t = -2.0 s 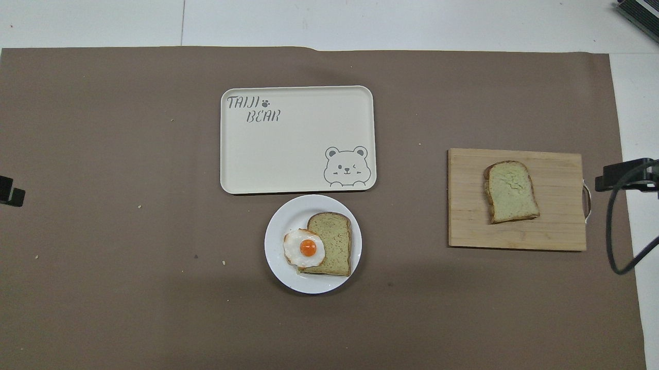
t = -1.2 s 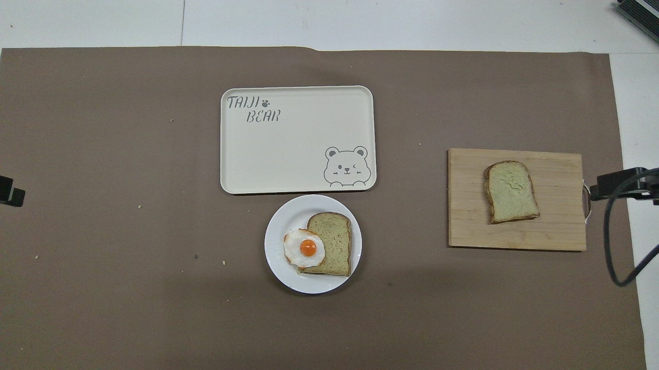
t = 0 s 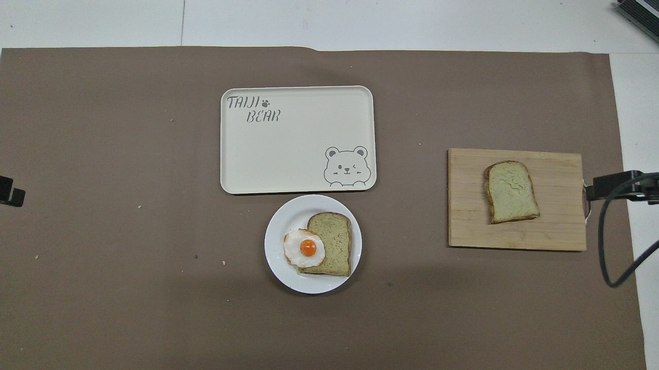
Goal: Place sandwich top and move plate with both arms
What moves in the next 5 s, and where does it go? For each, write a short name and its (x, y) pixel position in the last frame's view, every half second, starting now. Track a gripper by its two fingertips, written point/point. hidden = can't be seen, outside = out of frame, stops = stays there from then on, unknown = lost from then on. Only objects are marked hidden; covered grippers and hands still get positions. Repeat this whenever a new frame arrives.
robot's right gripper: (649, 197)/(592, 193) (653, 192)/(595, 188) (653, 188)/(595, 185) (654, 186)/(596, 182) (654, 184)/(597, 182) (650, 182)/(595, 178) (629, 179)/(579, 174) (594, 167)/(549, 163) (574, 165)/(535, 162) (557, 181)/(524, 179) (542, 184)/(511, 184)

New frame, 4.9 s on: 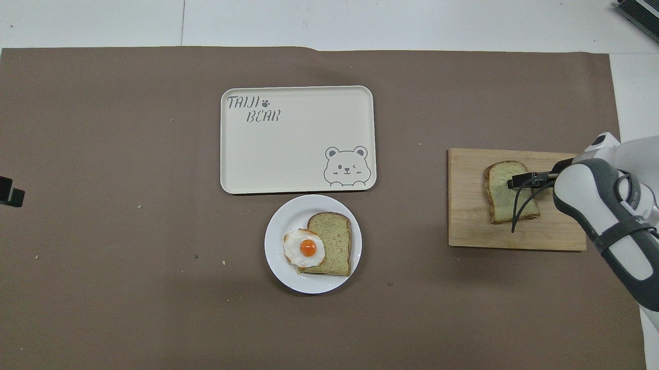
bread slice: (512, 191) (512, 191) (512, 191) (501, 183) (462, 183) (405, 202) (360, 225) (318, 244) (303, 250) stops
robot's right gripper: (541, 184)/(510, 184) (537, 188)/(514, 188) (529, 188)/(521, 188) (520, 181)/(517, 180) (478, 179)/(476, 179) (414, 199)/(411, 199) (375, 223)/(372, 223) (337, 239)/(334, 239) (323, 245)/(320, 245) (330, 243)/(322, 243) (357, 224)/(320, 226)

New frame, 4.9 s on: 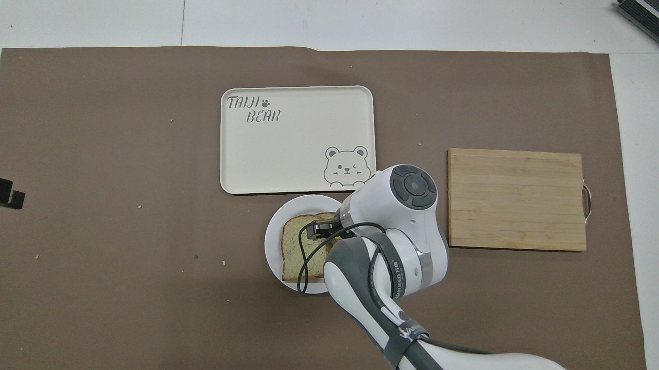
robot's left gripper: (18, 200)/outside (20, 200)/outside (20, 200)/outside (19, 197)/outside (21, 196)/outside (86, 193)/(38, 193) (180, 207)/(146, 210) (224, 225)/(202, 226) (248, 237)/(237, 237) (260, 241)/(253, 241) (264, 246)/(258, 246)
robot's right gripper: (347, 233)/(317, 235) (397, 194)/(358, 197) (479, 171)/(434, 172) (563, 175)/(513, 170) (617, 177)/(560, 174) (623, 176)/(565, 179) (623, 175)/(565, 179) (623, 178)/(566, 182) (636, 181)/(577, 183) (639, 180)/(580, 183) (644, 179)/(584, 183)

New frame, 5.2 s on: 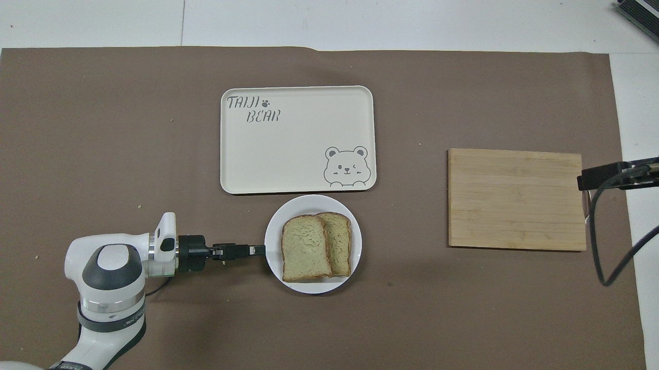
bread slice: (307, 248) (307, 248) (307, 248) (305, 249) (298, 247) (284, 221) (265, 175) (268, 134) (281, 129) stops
white round plate: (313, 244) (313, 244) (313, 244) (313, 244) (309, 238) (296, 213) (277, 168) (279, 128) (291, 124) stops
bread slice: (326, 244) (326, 244) (326, 244) (327, 245) (326, 240) (313, 214) (296, 170) (298, 131) (308, 126) stops
robot's left gripper: (265, 248)/(260, 248) (270, 252)/(265, 253) (280, 256)/(275, 256) (280, 257)/(277, 257) (275, 253)/(275, 253) (263, 231)/(262, 231) (237, 181)/(237, 181) (243, 142)/(243, 142) (258, 139)/(258, 140) (263, 138)/(258, 142) (258, 137)/(242, 142)

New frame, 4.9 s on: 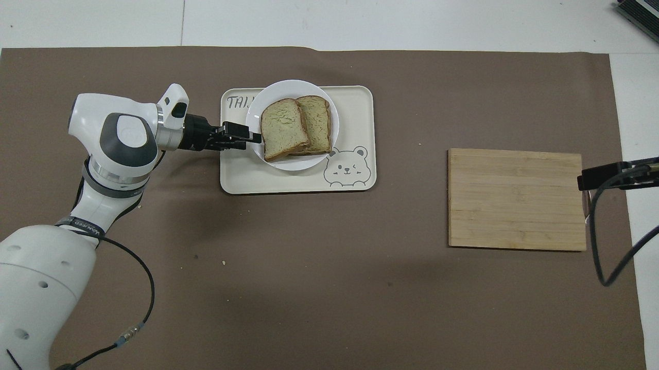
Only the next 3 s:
robot's left gripper: (261, 138)/(248, 144) (240, 128)/(213, 127) (181, 109)/(141, 97) (73, 113)/(19, 99) (16, 162)/outside outside outside

